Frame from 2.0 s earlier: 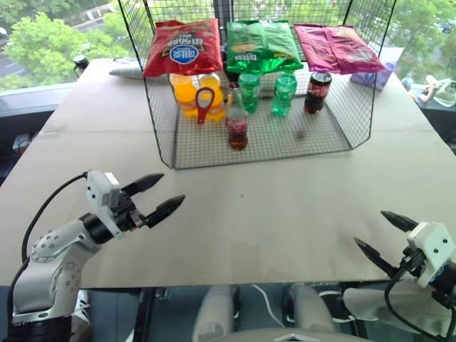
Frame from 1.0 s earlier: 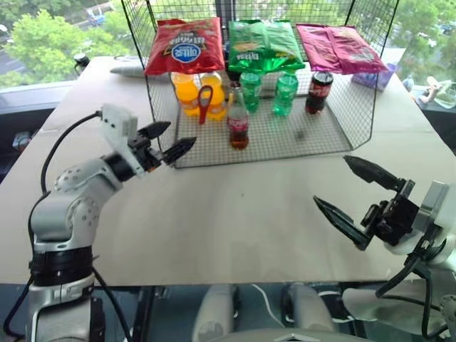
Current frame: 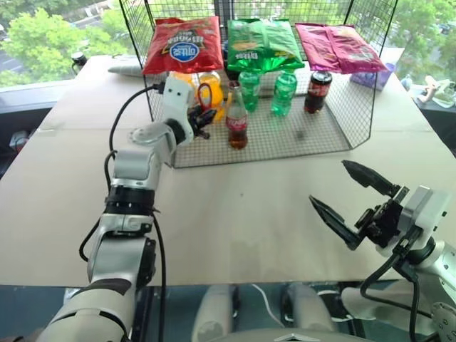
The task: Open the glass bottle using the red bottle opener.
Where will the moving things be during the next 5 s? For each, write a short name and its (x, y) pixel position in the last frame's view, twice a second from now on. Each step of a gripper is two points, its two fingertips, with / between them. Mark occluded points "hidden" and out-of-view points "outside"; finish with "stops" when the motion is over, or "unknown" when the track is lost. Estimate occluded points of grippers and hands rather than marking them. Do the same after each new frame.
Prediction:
red bottle opener: (204, 101) (206, 101) (219, 117) (231, 133) (238, 140) (239, 142) (243, 142) (247, 141) stops
left gripper: (202, 105)/(217, 110) (208, 108)/(212, 110) (223, 123)/(227, 126) (237, 139)/(241, 142) (244, 146)/(248, 149) (244, 148)/(248, 152) (247, 149)/(251, 153) (251, 149)/(256, 153) (251, 145)/(256, 148) (249, 138)/(256, 140) (247, 135)/(252, 139)
right gripper: (309, 195)/(341, 161) (307, 195)/(338, 162) (284, 180)/(306, 158) (261, 164)/(274, 154) (249, 157)/(257, 153) (248, 158)/(254, 155) (245, 163)/(255, 158) (242, 169)/(256, 162) (246, 171)/(256, 165) (248, 172)/(254, 168) (248, 172)/(254, 168)

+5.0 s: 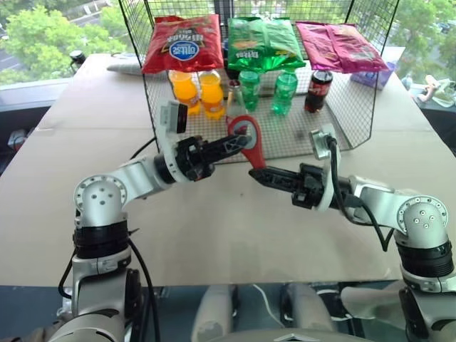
red bottle opener: (248, 143) (247, 139) (249, 144) (247, 142) (250, 141) (283, 133) (301, 127) (306, 124) (308, 125) (318, 114) (318, 125)
glass cola bottle: (237, 119) (237, 119) (237, 119) (237, 119) (237, 119) (238, 118) (237, 116) (238, 116) (241, 119) (282, 140) (292, 147)
metal bottle cap: (234, 85) (234, 85) (234, 85) (234, 85) (234, 85) (235, 83) (235, 82) (236, 81) (238, 83) (284, 104) (301, 115)
left gripper: (247, 135)/(252, 139) (247, 132)/(251, 135) (249, 138)/(254, 140) (247, 135)/(251, 139) (243, 143)/(251, 148) (219, 126)/(240, 139) (218, 110)/(242, 125) (229, 104)/(254, 115) (235, 111)/(257, 118) (279, 128)/(301, 146) (290, 135)/(309, 154)
right gripper: (248, 172)/(254, 168) (247, 166)/(254, 162) (246, 161)/(253, 158) (244, 160)/(251, 158) (247, 159)/(253, 156) (277, 147)/(283, 146) (293, 141)/(298, 140) (297, 138)/(302, 137) (299, 138)/(304, 138) (313, 127)/(321, 124) (319, 134)/(326, 130)

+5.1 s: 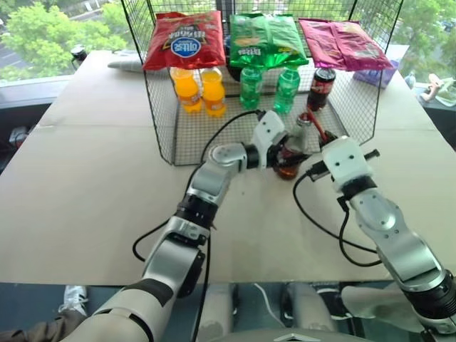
red bottle opener: (318, 127) (318, 130) (311, 127) (312, 125) (318, 124) (316, 123) (315, 123) (350, 135) (326, 183) (323, 187) (323, 187)
metal bottle cap: (305, 118) (302, 118) (298, 118) (301, 119) (304, 120) (303, 119) (304, 120) (268, 181) (268, 177) stops
right gripper: (321, 135)/(327, 131) (323, 137)/(329, 132) (317, 133)/(323, 129) (319, 131)/(325, 126) (327, 128)/(331, 121) (325, 127)/(328, 120) (323, 127)/(328, 120) (349, 146)/(357, 143) (322, 188)/(332, 189) (325, 181)/(351, 184) (323, 172)/(352, 170)

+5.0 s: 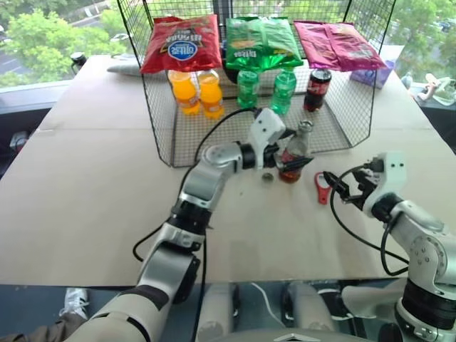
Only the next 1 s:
left gripper: (296, 132)/(314, 158) (254, 141)/(272, 166) (207, 151)/(227, 174)
right gripper: (323, 172)/(352, 170) (338, 193)/(368, 183) (355, 216)/(384, 198)

